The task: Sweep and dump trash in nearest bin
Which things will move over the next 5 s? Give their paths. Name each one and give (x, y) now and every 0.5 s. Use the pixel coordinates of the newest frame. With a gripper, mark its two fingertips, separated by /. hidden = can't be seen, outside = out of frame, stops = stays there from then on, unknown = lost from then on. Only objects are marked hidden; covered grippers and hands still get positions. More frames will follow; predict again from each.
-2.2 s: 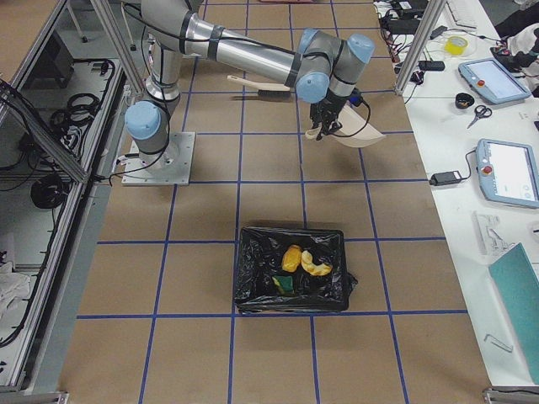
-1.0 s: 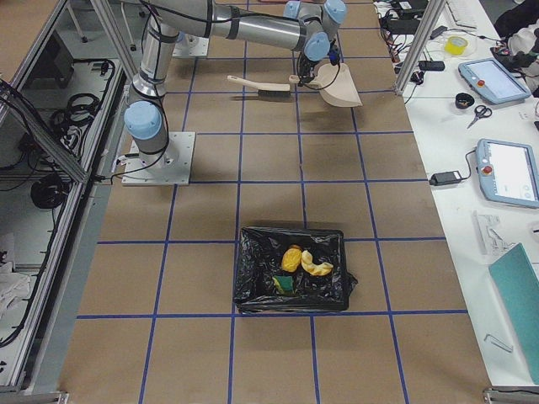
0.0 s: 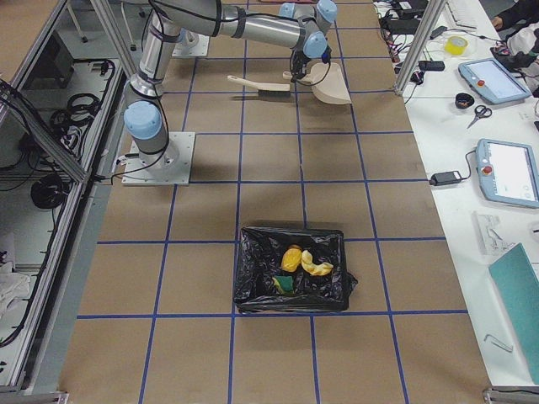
robot's right gripper: (292, 76)/(292, 82) (292, 79)/(293, 84) (293, 80)/(293, 85) (293, 80)/(294, 85) (297, 73)/(298, 87) (299, 57)/(299, 72) (287, 29)/(286, 46) (285, 19)/(284, 37) (297, 36)/(300, 53) (304, 36)/(303, 54) (305, 36)/(304, 54)

